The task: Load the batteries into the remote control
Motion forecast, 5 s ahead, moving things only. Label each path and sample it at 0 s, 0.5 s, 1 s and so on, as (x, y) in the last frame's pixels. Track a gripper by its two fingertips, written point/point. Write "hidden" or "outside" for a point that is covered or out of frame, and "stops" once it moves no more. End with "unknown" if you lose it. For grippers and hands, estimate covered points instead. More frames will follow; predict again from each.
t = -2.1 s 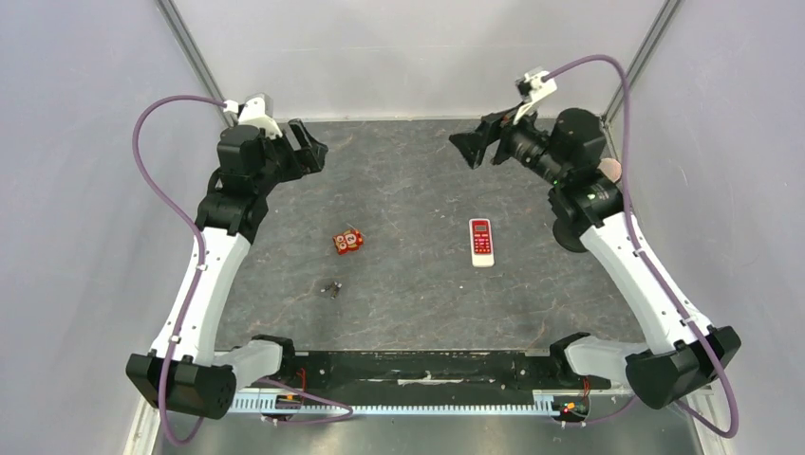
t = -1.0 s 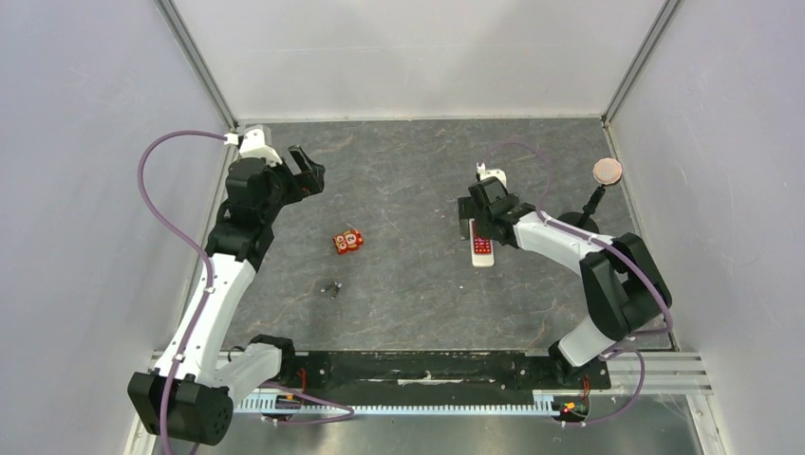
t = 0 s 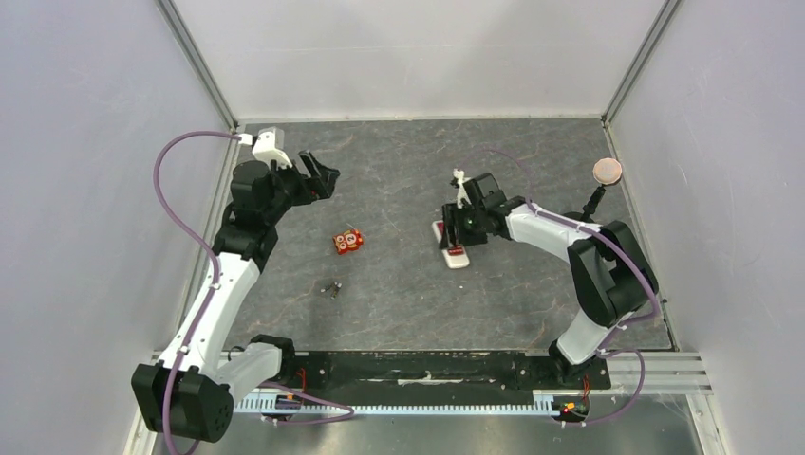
red and white remote control: (450, 244) (402, 209) (392, 190) (388, 207) (378, 213) (375, 220) (376, 219) (378, 213) (386, 199) (391, 186) (390, 175)
robot's left gripper: (309, 176)/(336, 171) (329, 160)/(354, 172) (343, 137)/(356, 160) (373, 156)/(367, 194) (385, 182)/(371, 220) (381, 204)/(373, 222) (382, 204)/(373, 222) (381, 204)/(375, 217) (379, 201)/(377, 206) (382, 164)/(383, 165) (375, 147)/(376, 147)
robot's right gripper: (441, 246)/(458, 244) (386, 200)/(390, 196) (398, 194)/(387, 191) (391, 212)/(381, 209) (382, 217)/(372, 212) (378, 226)/(371, 220) (379, 225)/(371, 221) (379, 216)/(371, 215) (381, 201)/(379, 196) (400, 181)/(414, 171) (411, 181)/(415, 178)

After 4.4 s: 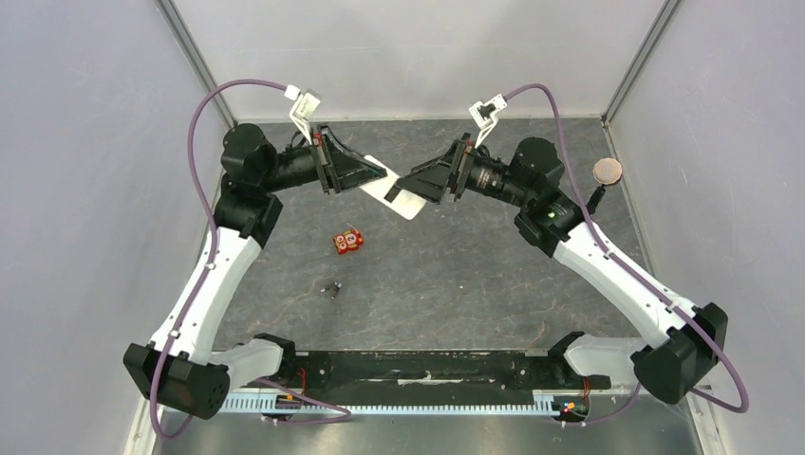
red and white remote control: (391, 187) (390, 176) (389, 166) (384, 163) (378, 160) (380, 167) (379, 171) (370, 160) (367, 157) (367, 161) (376, 171)
white battery cover: (409, 205) (410, 192) (411, 180) (407, 177) (399, 175) (400, 184) (398, 189) (391, 175) (388, 172) (387, 177) (396, 188)
robot's left gripper: (385, 168)/(386, 170) (375, 148)/(376, 148) (376, 145)/(376, 145) (373, 147)/(374, 144) (368, 146)/(368, 144) (370, 152)/(371, 151) (372, 160)/(373, 158) (357, 145)/(358, 143) (357, 143)/(358, 141) (357, 146)/(358, 145) (365, 157)/(367, 155)
robot's right gripper: (399, 179)/(412, 169) (409, 185)/(414, 181) (408, 171)/(405, 170) (398, 167)/(397, 168) (386, 166)/(385, 166) (388, 177)/(388, 178) (392, 187)/(391, 188) (395, 195)/(395, 196) (391, 181)/(388, 182) (378, 167)/(377, 168) (390, 182)/(389, 183)

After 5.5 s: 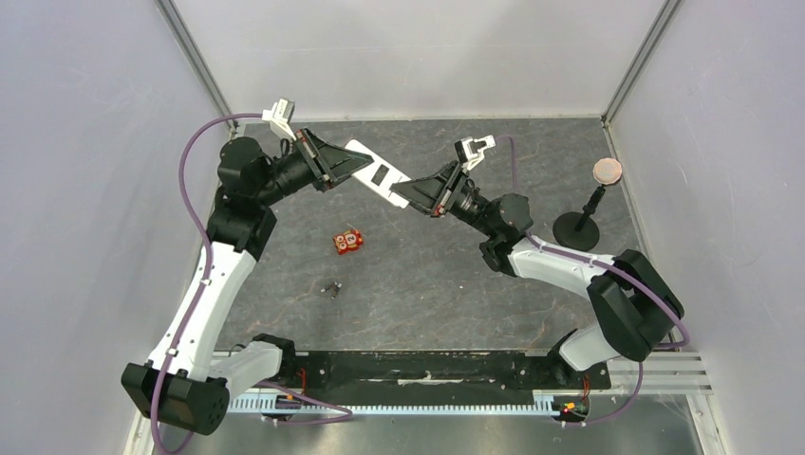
red and white remote control: (379, 173) (364, 155) (362, 158) (358, 165) (325, 184) (278, 196) (265, 201) (266, 198) (269, 196) stops
white battery cover: (399, 192) (385, 170) (387, 189) (399, 267) (392, 273) hidden hidden hidden hidden hidden (392, 273)
robot's left gripper: (367, 157)/(368, 155) (352, 140)/(354, 139) (353, 144)/(355, 143) (350, 151)/(352, 150) (320, 174)/(324, 172) (269, 187)/(273, 184) (251, 190)/(255, 187) (254, 184)/(258, 181) (260, 184)/(265, 181) stops
robot's right gripper: (393, 185)/(391, 186) (393, 174)/(392, 178) (388, 173)/(387, 180) (387, 187)/(388, 192) (392, 219)/(403, 217) (334, 289)/(341, 274) (319, 292)/(325, 273) (326, 292)/(330, 273) (327, 286)/(331, 274) (327, 287)/(328, 281) (334, 274)/(336, 271)

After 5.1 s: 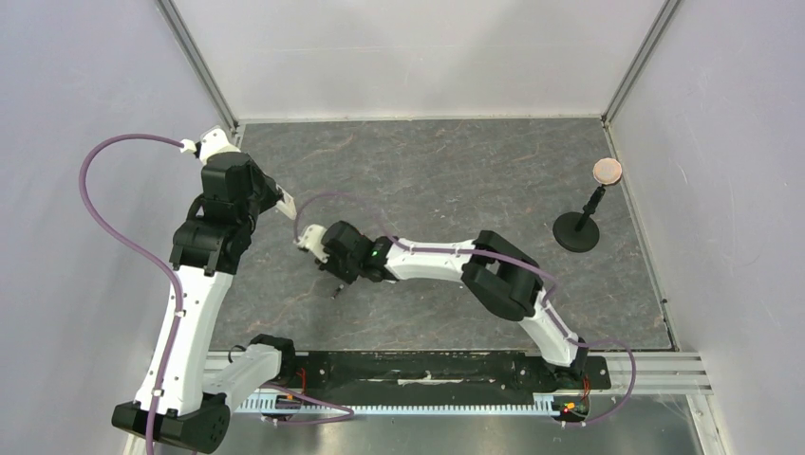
red and white remote control: (275, 196) (301, 192) (333, 187) (365, 182) (365, 186) (363, 186) (362, 178) (373, 178) (368, 187) (366, 196) (361, 198)
small dark battery: hidden hidden hidden hidden hidden hidden (431, 191) (439, 236) (464, 259) (475, 270) (475, 270)
robot's left gripper: (266, 184)/(270, 181) (319, 177)/(323, 176) (357, 164)/(359, 165) (359, 168)/(361, 169) (357, 173)/(359, 174) (352, 176)/(353, 175) (351, 168)/(351, 167) (363, 169)/(362, 167) (356, 180)/(356, 177) (355, 190)/(355, 188) (350, 192)/(350, 190)
robot's right gripper: (338, 270)/(339, 267) (423, 244)/(426, 242) (460, 263)/(463, 262) (458, 264)/(468, 261) (457, 263)/(464, 262) (453, 251)/(456, 250) (426, 160)/(430, 160) (407, 150)/(411, 149) (433, 185)/(447, 185) (466, 248)/(484, 249) (466, 252)/(481, 264)

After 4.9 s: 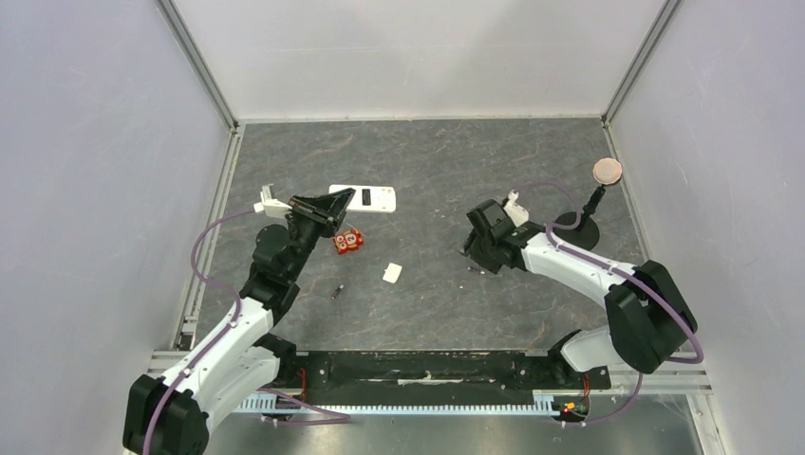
small dark battery: (475, 270) (475, 270) (475, 270) (475, 268) (462, 245) hidden hidden hidden (381, 192) (380, 191) hidden
robot's right gripper: (465, 252)/(481, 262) (471, 255)/(479, 266) (473, 262)/(480, 273) (480, 265)/(481, 267) (469, 243)/(470, 244) (420, 180)/(421, 180) (386, 171)/(386, 171) (384, 179)/(385, 179) (385, 180)/(386, 180) (381, 182)/(382, 182) (377, 186)/(381, 186)

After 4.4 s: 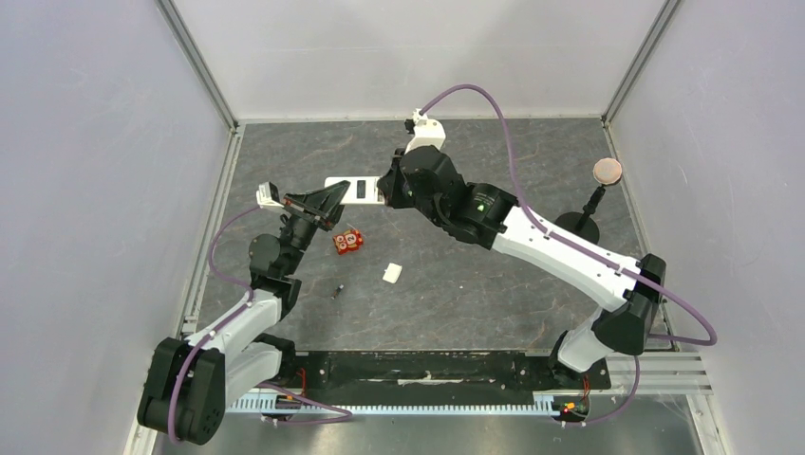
robot's right gripper: (382, 182)/(382, 182) (377, 184)/(381, 184) (372, 187)/(382, 187) (367, 185)/(386, 186) (375, 163)/(416, 163) (384, 153)/(407, 176) (372, 161)/(387, 189) (370, 168)/(382, 193) (368, 166)/(379, 193) (367, 169)/(375, 189) (366, 169)/(373, 186)

